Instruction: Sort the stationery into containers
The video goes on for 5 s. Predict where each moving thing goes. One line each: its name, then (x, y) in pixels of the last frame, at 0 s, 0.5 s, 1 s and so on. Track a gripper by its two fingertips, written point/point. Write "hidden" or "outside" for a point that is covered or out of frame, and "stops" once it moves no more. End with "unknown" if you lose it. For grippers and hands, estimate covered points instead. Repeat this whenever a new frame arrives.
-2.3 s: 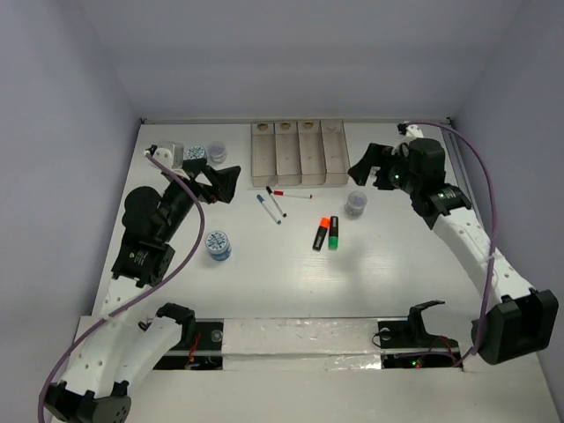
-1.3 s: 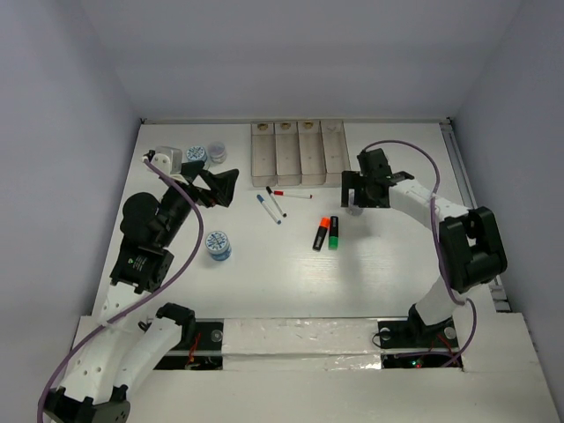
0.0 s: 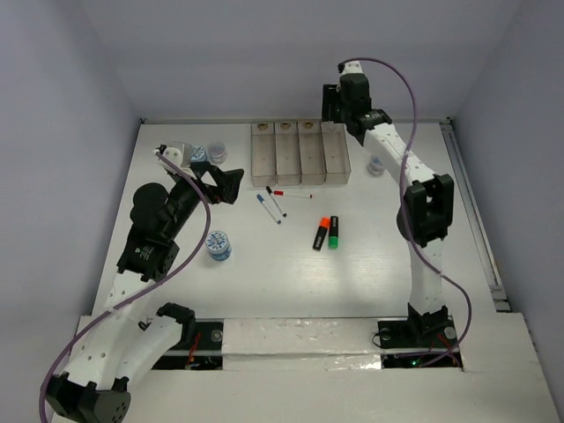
clear plastic cup: (331, 121) (328, 128) (331, 132) (332, 135) (333, 136) (333, 136) (333, 136) hidden hidden hidden (333, 136)
clear plastic cup: (376, 165) (376, 165) (376, 165) (376, 165) (376, 165) (376, 165) (376, 165) (367, 161) (353, 155) (338, 149) (336, 151)
left gripper: (209, 162)/(244, 170) (212, 163)/(246, 170) (213, 163)/(248, 170) (183, 137)/(225, 139) (149, 122)/(190, 119) (135, 128)/(164, 121) (145, 132)/(176, 122) (160, 135)/(191, 131) (180, 136)/(209, 141) (201, 137)/(227, 151) (211, 136)/(234, 156)
right gripper: (324, 120)/(341, 122) (320, 131)/(337, 131) (323, 134)/(341, 135) (344, 142)/(365, 145) (358, 153)/(383, 158) (360, 162)/(386, 166) (363, 159)/(386, 164) (357, 157)/(377, 160) (345, 153)/(363, 155) (332, 149)/(349, 150) (325, 142)/(346, 143)

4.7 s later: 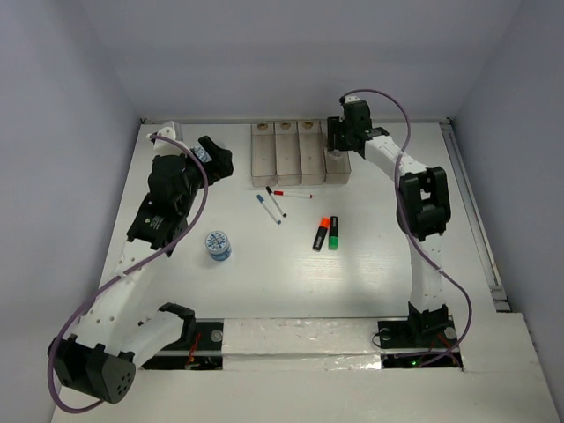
blue jar with patterned lid: (197, 160) hidden (197, 160) (197, 160) (197, 159) (195, 158) (223, 143) (300, 115) hidden hidden (310, 137)
left gripper: (204, 137)/(231, 152) (214, 136)/(235, 158) (196, 137)/(219, 144) (189, 148)/(215, 147) (186, 153)/(212, 149) (184, 153)/(209, 150) (212, 140)/(235, 137) (287, 116)/(308, 114) (308, 129)/(331, 129) (300, 132)/(322, 130) (300, 135)/(322, 133)
right gripper: (330, 150)/(346, 150) (323, 138)/(346, 140) (322, 165)/(346, 173) (323, 196)/(347, 202) (318, 198)/(343, 204) (316, 200)/(340, 205) (325, 194)/(348, 202) (348, 181)/(371, 195) (352, 187)/(375, 202) (350, 190)/(373, 204) (347, 191)/(371, 205)

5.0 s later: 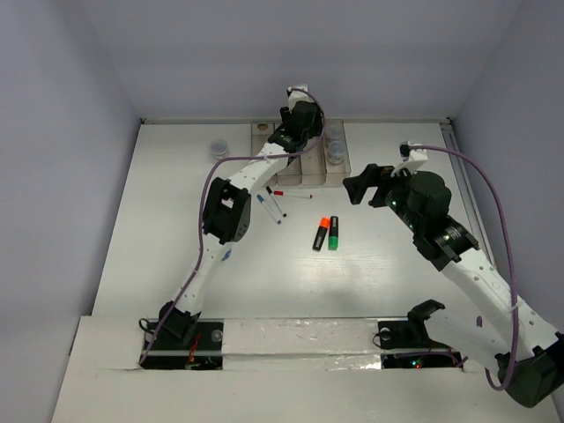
blue jar with patterned lid: (218, 246) (218, 246) (218, 246) (218, 246) (217, 246) (211, 248) (212, 249) (213, 247) (256, 204) (310, 153) (312, 159)
left gripper: (300, 135)/(322, 133) (295, 135)/(325, 132) (255, 117)/(293, 113) (173, 80)/(216, 73) (177, 167)/(202, 188) (166, 180)/(189, 188) (167, 180)/(189, 186) (167, 180)/(189, 186) (182, 172)/(206, 173) (202, 162)/(228, 158) (198, 151)/(224, 146)
right gripper: (347, 191)/(371, 205) (347, 191)/(371, 205) (324, 204)/(348, 213) (275, 233)/(298, 229) (213, 235)/(233, 251) (196, 234)/(216, 253) (198, 239)/(218, 257) (202, 247)/(222, 255) (247, 209)/(265, 212) (302, 161)/(319, 161) (303, 162)/(322, 161)

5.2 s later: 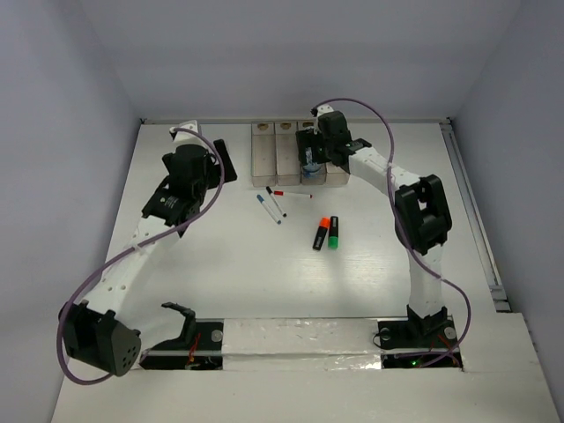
left gripper: (196, 145)/(221, 140) (213, 141)/(240, 149) (209, 143)/(236, 139) (210, 146)/(238, 142) (211, 148)/(238, 144) (212, 148)/(237, 145) (243, 139)/(264, 137) (305, 137)/(324, 137) (329, 158)/(349, 159) (328, 166)/(349, 166) (327, 168)/(350, 169)
right gripper: (302, 165)/(322, 163) (306, 160)/(328, 160) (314, 174)/(338, 179) (307, 182)/(330, 186) (303, 185)/(326, 188) (305, 184)/(327, 187) (322, 178)/(343, 182) (359, 175)/(380, 183) (380, 185)/(400, 194) (374, 191)/(394, 200) (370, 194)/(391, 202)

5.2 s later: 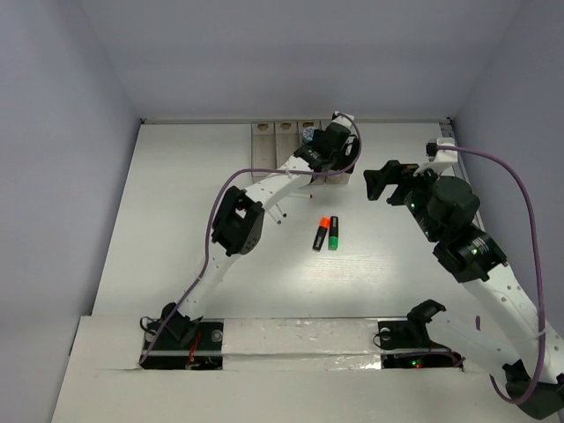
green-capped highlighter: (333, 233) (333, 233) (333, 233) (333, 232) (337, 226) (298, 158) (291, 157) (293, 164) stops
orange-capped highlighter: (321, 234) (321, 234) (321, 234) (320, 234) (320, 234) (320, 234) (320, 234) (320, 234) (319, 233) (308, 204) (290, 152)
left gripper: (327, 169)/(350, 170) (308, 150)/(341, 154) (236, 159)/(263, 169) (206, 187)/(231, 193) (200, 197)/(225, 201) (198, 190)/(222, 196) (199, 187)/(221, 194) (200, 187)/(224, 194) (202, 187)/(226, 194) stops
right gripper: (369, 195)/(389, 203) (365, 209)/(384, 216) (337, 238)/(354, 240) (328, 238)/(342, 238) (333, 231)/(343, 230) (294, 166)/(303, 166) (276, 152)/(291, 151) (308, 201)/(325, 201) (316, 227)/(329, 227) (304, 206)/(314, 205) (287, 156)/(295, 155)

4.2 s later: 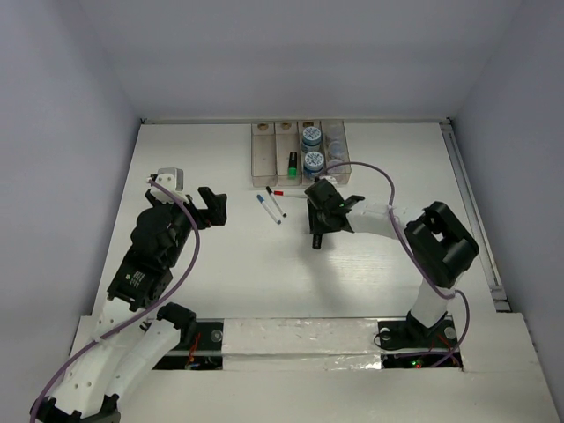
orange-capped highlighter: (318, 233) (300, 180) (285, 148) (282, 165) (282, 165) (282, 165) (282, 165) (282, 165) hidden hidden (282, 165)
blue-capped white pen: (269, 209) (269, 209) (269, 209) (269, 209) (269, 209) (269, 209) (265, 211) (251, 147) (264, 149) (271, 155) (271, 155)
right gripper: (313, 233)/(323, 232) (296, 183)/(305, 182) (283, 149)/(293, 148) (282, 170)/(296, 171) (281, 202)/(289, 206) (268, 213)/(275, 217) (266, 214)/(271, 217) (253, 154)/(258, 159) (268, 166)/(275, 169) (278, 187)/(285, 190) (278, 214)/(285, 218)

